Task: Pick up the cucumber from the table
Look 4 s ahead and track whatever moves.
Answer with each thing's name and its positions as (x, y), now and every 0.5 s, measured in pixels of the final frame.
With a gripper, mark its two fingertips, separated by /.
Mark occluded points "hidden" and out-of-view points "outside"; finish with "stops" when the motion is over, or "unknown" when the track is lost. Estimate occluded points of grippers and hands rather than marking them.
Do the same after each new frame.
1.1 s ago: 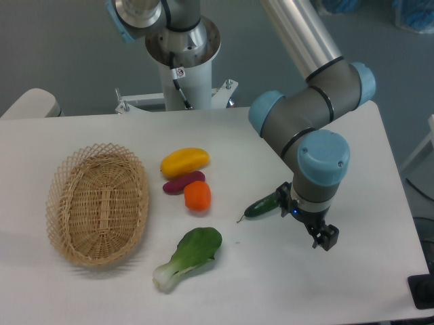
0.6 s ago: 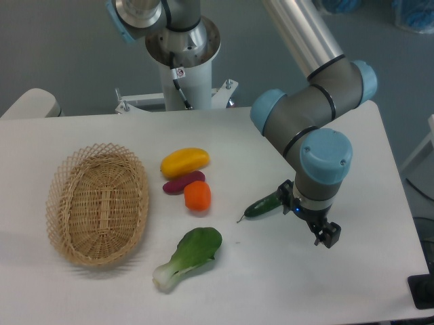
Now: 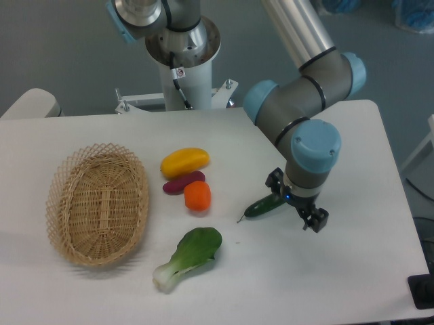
dark green cucumber: (273, 200) (273, 200) (273, 200) (273, 200) (273, 198) (273, 193) (288, 200) (301, 210) (306, 216)
gripper: (307, 224)/(279, 198) (296, 219)/(270, 196) (285, 210)/(260, 187) (283, 209)/(258, 186) (275, 211)/(252, 190) (270, 208)/(258, 197) (286, 213)/(274, 203) (297, 227)/(286, 217) (304, 234)/(293, 224)

